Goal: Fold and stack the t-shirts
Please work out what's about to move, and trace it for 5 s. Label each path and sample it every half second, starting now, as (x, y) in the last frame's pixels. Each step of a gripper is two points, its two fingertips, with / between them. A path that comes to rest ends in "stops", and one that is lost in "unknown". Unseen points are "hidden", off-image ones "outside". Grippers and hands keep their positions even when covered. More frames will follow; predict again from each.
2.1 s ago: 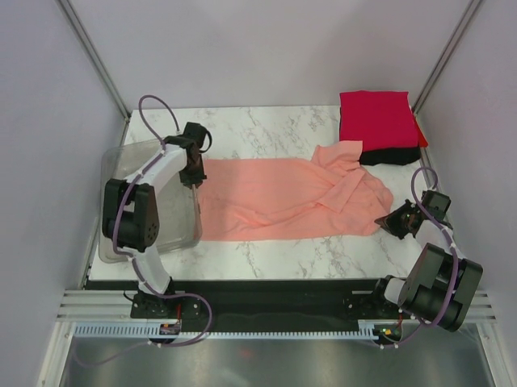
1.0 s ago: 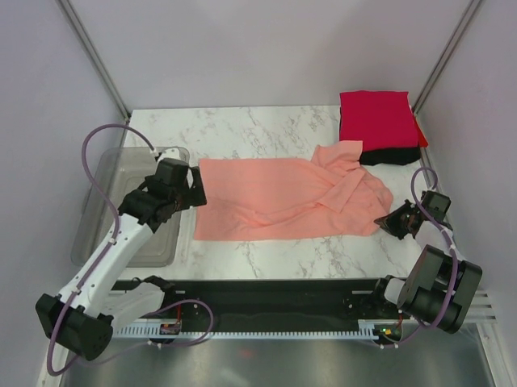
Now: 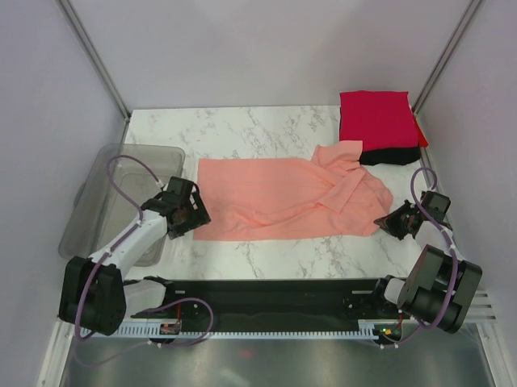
salmon pink t-shirt: (294, 198) (294, 198) (294, 198) (296, 196) (293, 196) (304, 215) (302, 225) (300, 228) stops
robot's left gripper: (184, 232)/(207, 222) (186, 235)/(202, 226) (196, 237)/(208, 230) (205, 225)/(205, 225) (192, 196)/(192, 196) (194, 230)/(194, 230) (192, 254)/(206, 243) (178, 234)/(201, 224) (189, 216)/(214, 206) (193, 213)/(217, 204) (193, 214)/(216, 205)
robot's right gripper: (377, 222)/(377, 222) (377, 222)/(377, 222) (377, 222)/(377, 222) (378, 220)/(378, 220) (400, 185)/(400, 185) (396, 224)/(396, 224) (389, 232)/(397, 253) (377, 188)/(392, 207) (337, 153)/(356, 159) (338, 153)/(353, 156) (345, 163)/(345, 163)

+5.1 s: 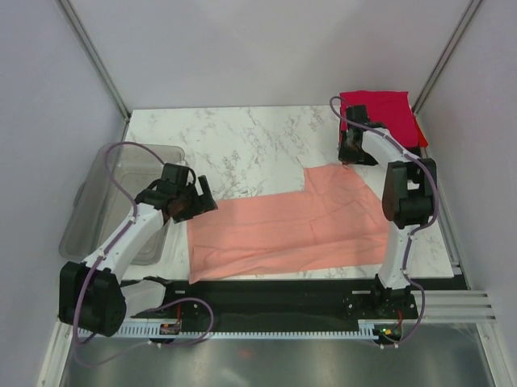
salmon pink t-shirt: (299, 229) (296, 230) (302, 225) (313, 216) (313, 214) (313, 214) (312, 215) (307, 220) (297, 232) stops
robot's left gripper: (193, 215)/(216, 207) (194, 214)/(216, 208) (205, 215)/(225, 210) (216, 189)/(235, 183) (204, 167)/(224, 160) (208, 175)/(221, 170) (214, 176)/(214, 176) (202, 192)/(202, 192) (194, 213)/(194, 213) (188, 194)/(188, 194) (171, 222)/(192, 205)
robot's right gripper: (346, 162)/(346, 162) (360, 172)/(360, 172) (386, 181)/(386, 181) (385, 149)/(385, 149) (367, 147)/(367, 147) (367, 151)/(367, 151) (367, 154)/(367, 154) (378, 189)/(378, 189) (396, 206)/(396, 206) (397, 222)/(397, 222) (394, 207)/(400, 231)

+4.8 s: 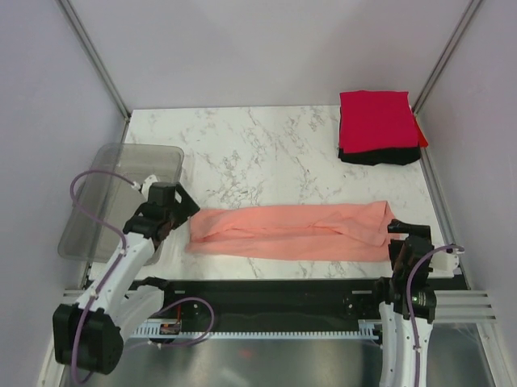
salmon pink t-shirt: (294, 232) (289, 230) (275, 224) (258, 211) (256, 200) (259, 197) (259, 197) (259, 197) (260, 198) (261, 198) (261, 177)
robot's left gripper: (173, 221)/(194, 205) (192, 218)/(215, 206) (212, 233)/(235, 226) (219, 251)/(240, 242) (252, 263)/(273, 256) (256, 249)/(279, 243) (218, 254)/(238, 247) (209, 274)/(226, 266) (233, 268)/(233, 268) (240, 271)/(240, 271) (238, 214)/(238, 214)
robot's right gripper: (394, 220)/(397, 245) (360, 210)/(373, 232) (320, 201)/(340, 215) (269, 151)/(288, 161) (261, 123)/(275, 134) (268, 132)/(286, 141) (279, 259)/(296, 262) (262, 274)/(275, 276) (264, 275)/(269, 276) (277, 278)/(277, 278) (279, 211)/(279, 211)

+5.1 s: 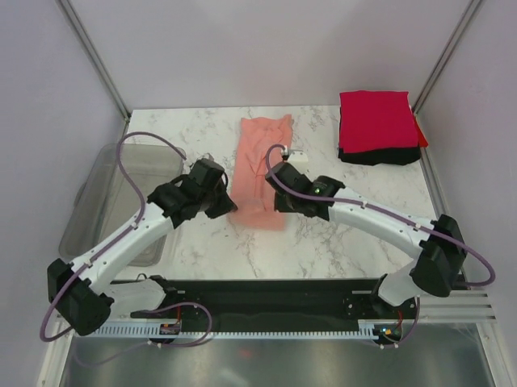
salmon pink t-shirt: (261, 173) (261, 169) (261, 167) (261, 167) (261, 167) (264, 176) (275, 202) stops
robot's left gripper: (235, 208)/(235, 208) (240, 181)/(240, 181) (242, 171)/(245, 170) (216, 172)/(234, 162) (233, 209)/(249, 203) (243, 225)/(257, 220) (242, 261)/(257, 259) (239, 269)/(251, 266) (246, 267)/(256, 264) (249, 264)/(257, 262) (251, 260)/(253, 259)
robot's right gripper: (280, 202)/(280, 202) (284, 176)/(284, 176) (282, 168)/(286, 167) (282, 161)/(295, 161) (269, 209)/(279, 210) (272, 218)/(280, 219) (289, 246)/(302, 246) (303, 257)/(320, 258) (298, 255)/(311, 257) (300, 255)/(307, 256) (301, 255)/(305, 256)

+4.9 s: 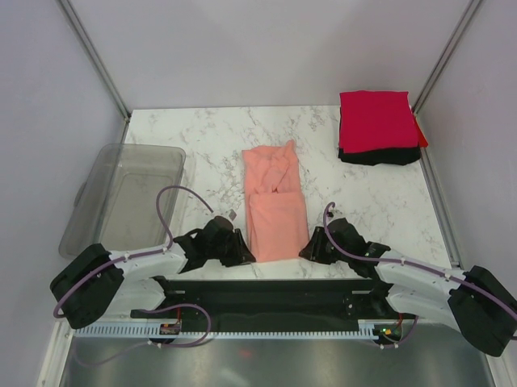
robot's left gripper: (250, 260)/(254, 259) (250, 259)/(250, 259) (250, 261)/(250, 261) (248, 228)/(248, 228) (243, 199)/(243, 199) (244, 181)/(244, 181) (243, 173)/(244, 172) (234, 162)/(247, 155) (255, 206)/(267, 203) (245, 180)/(257, 177) (252, 214)/(264, 213)
robot's right gripper: (300, 255)/(306, 256) (304, 258)/(304, 258) (308, 254)/(308, 254) (307, 220)/(307, 220) (303, 192)/(303, 192) (299, 176)/(299, 176) (289, 168)/(297, 168) (283, 163)/(303, 164) (280, 205)/(294, 210) (276, 199)/(293, 202) (287, 178)/(301, 183)

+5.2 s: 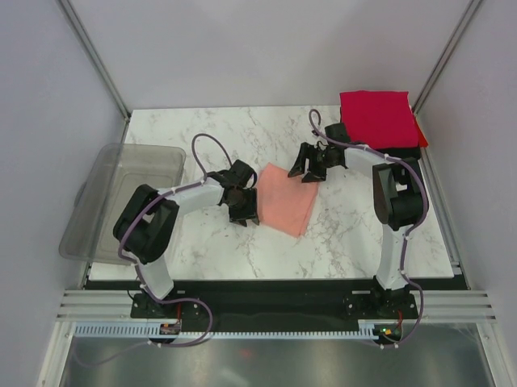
salmon pink t-shirt: (283, 200) (282, 200) (282, 200) (282, 199) (281, 197) (294, 190) (319, 165) (344, 129) (361, 118) (367, 115) (366, 112)
robot's left gripper: (247, 225)/(258, 224) (237, 219)/(248, 218) (204, 223)/(216, 223) (200, 221)/(212, 220) (199, 220)/(211, 220) (192, 219)/(203, 219) stops
robot's right gripper: (290, 176)/(303, 181) (289, 166)/(309, 168) (304, 193)/(326, 197) (304, 183)/(323, 187) (307, 183)/(310, 184) (311, 180)/(311, 180) (334, 138)/(334, 138) (358, 96)/(358, 96) (377, 93)/(377, 93) (392, 91)/(392, 91) (384, 94)/(396, 94)

